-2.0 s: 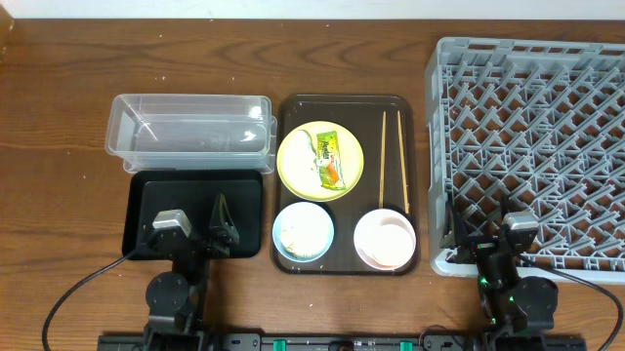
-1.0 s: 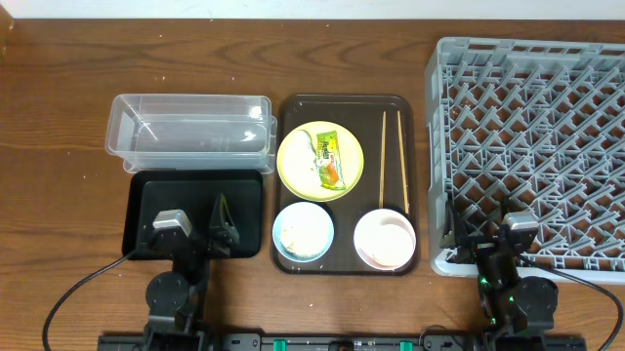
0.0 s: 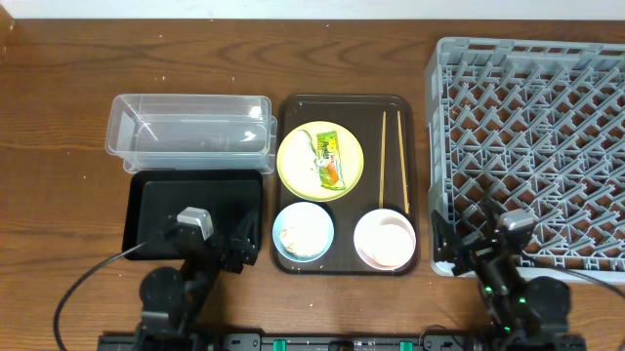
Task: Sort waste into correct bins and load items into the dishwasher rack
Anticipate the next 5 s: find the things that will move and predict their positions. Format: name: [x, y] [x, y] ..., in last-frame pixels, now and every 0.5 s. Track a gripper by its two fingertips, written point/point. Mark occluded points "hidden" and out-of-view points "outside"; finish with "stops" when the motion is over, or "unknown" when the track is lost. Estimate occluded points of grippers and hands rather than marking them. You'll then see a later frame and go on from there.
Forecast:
blue bowl: [303, 232] [303, 232] [303, 232] [303, 232] hidden hidden [259, 190] [252, 188] [240, 186] [231, 185] [248, 201]
white rice: [302, 235] [302, 235] [302, 235] [302, 235] hidden hidden [253, 199] [243, 205] [228, 214] [215, 221] [215, 218]
robot's left gripper: [215, 206]/[254, 212] [244, 198]/[280, 198] [285, 227]/[324, 229] [317, 222]/[341, 223] [327, 227]/[338, 228] [331, 234]/[332, 235] [300, 193]/[301, 192] [253, 173]/[254, 173] [230, 167]/[230, 166] [229, 169]/[229, 169] [236, 177]/[236, 176]
robot's right gripper: [434, 212]/[480, 199] [439, 177]/[486, 171] [425, 180]/[468, 174] [424, 188]/[465, 183] [424, 190]/[465, 186] [423, 192]/[465, 188] stops

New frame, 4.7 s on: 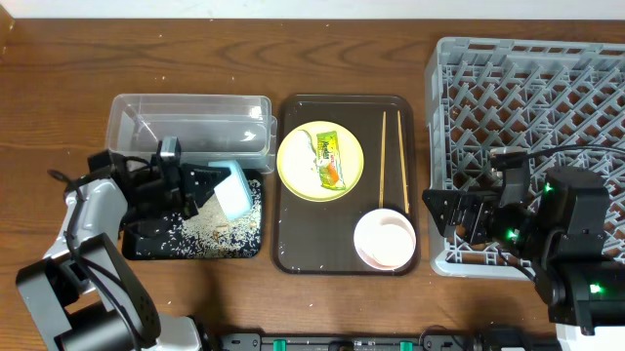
blue bowl: [231, 189] [259, 209] [287, 229] [313, 228] stops
crumpled white napkin: [303, 152] [303, 152] [303, 152] [303, 152] hidden hidden hidden hidden [249, 136] [249, 136] hidden
robot's left gripper: [229, 172]/[229, 172] [258, 191]/[258, 191] [310, 222]/[315, 222] [310, 189]/[341, 190] [297, 164]/[326, 168] [303, 159]/[304, 159] [288, 129]/[289, 129] [235, 121]/[267, 117] [312, 157]/[341, 165] [325, 171]/[328, 172] [281, 116]/[282, 116]

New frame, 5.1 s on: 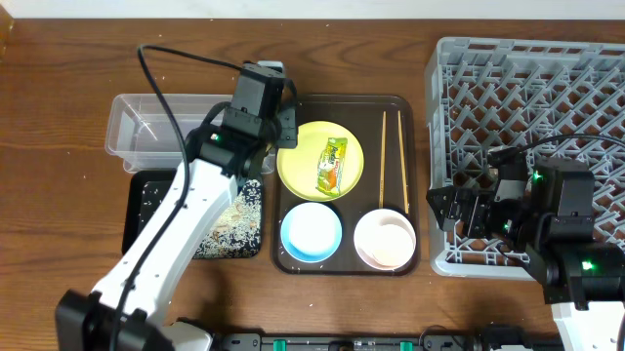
green snack wrapper: [332, 166] [332, 166] [328, 167] [282, 141] [253, 123] [253, 123] [249, 125] [231, 129] [216, 134] stops
robot's left gripper: [277, 118]/[287, 118] [315, 162]/[346, 170] [329, 173]/[330, 173] [250, 121]/[268, 120] [218, 124]/[258, 119] [258, 116]/[259, 116] [242, 136]/[243, 136] [238, 129]/[267, 131] [200, 148]/[254, 154] [201, 158]/[255, 164] [318, 201]/[349, 211]
robot's right gripper: [429, 194]/[473, 196] [428, 196]/[473, 198] [428, 196]/[473, 198] [428, 196]/[473, 198] [425, 200]/[467, 200] [425, 207]/[468, 203] [424, 211]/[467, 208] [424, 212]/[467, 208] [424, 212]/[467, 209] [424, 212]/[467, 209] [441, 201]/[487, 210]

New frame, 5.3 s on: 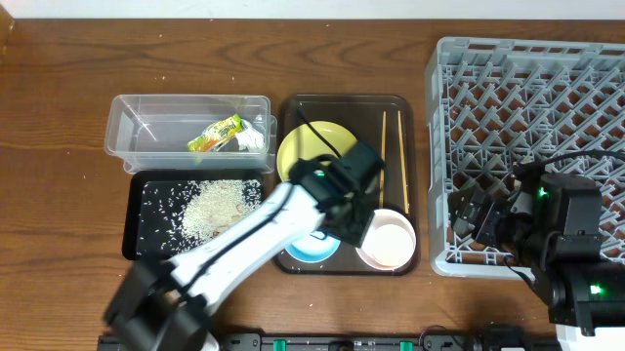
white cup: [389, 243] [389, 243] [389, 247] [378, 223] [365, 197] [375, 192] [398, 186] [439, 188] [517, 208] [534, 217] [527, 214]
robot's left gripper: [338, 229]/[364, 237] [346, 228]/[371, 237] [370, 247]/[390, 257] [361, 230]/[362, 230] [344, 189]/[345, 190] [349, 201]/[350, 201] [347, 200]/[352, 202] [308, 197]/[334, 195] [296, 195]/[325, 193] [291, 196]/[321, 193] [290, 196]/[317, 194]
robot's right gripper: [451, 198]/[498, 213] [451, 200]/[499, 218] [450, 202]/[497, 220] [444, 202]/[488, 213] [402, 203]/[427, 173] [373, 236]/[376, 187] [361, 218]/[365, 187] [465, 212]/[492, 217] [526, 208]/[556, 225] [516, 207]/[558, 234] [506, 160]/[554, 179]

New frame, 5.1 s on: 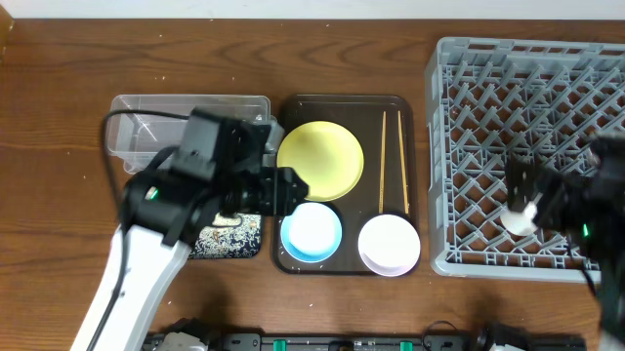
robot's left gripper: [275, 191]/[305, 190] [222, 183]/[271, 184] [197, 175]/[249, 173] [162, 175]/[221, 181] [182, 190]/[235, 197] [194, 198]/[243, 204] stops
robot's right gripper: [508, 166]/[564, 178] [506, 186]/[569, 190] stops

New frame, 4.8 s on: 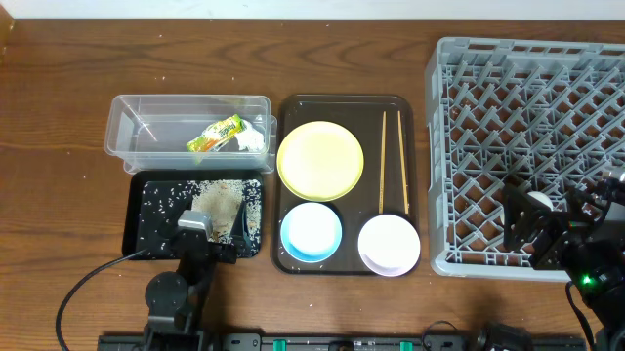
robot's right gripper: [505, 188]/[566, 192] [498, 186]/[555, 189] [477, 205]/[532, 205] [500, 185]/[558, 202] [512, 175]/[568, 200] [534, 197]/[568, 221] [524, 190]/[556, 213] [448, 167]/[486, 171] [378, 191]/[406, 182] [383, 227]/[405, 216] [400, 230]/[400, 230]

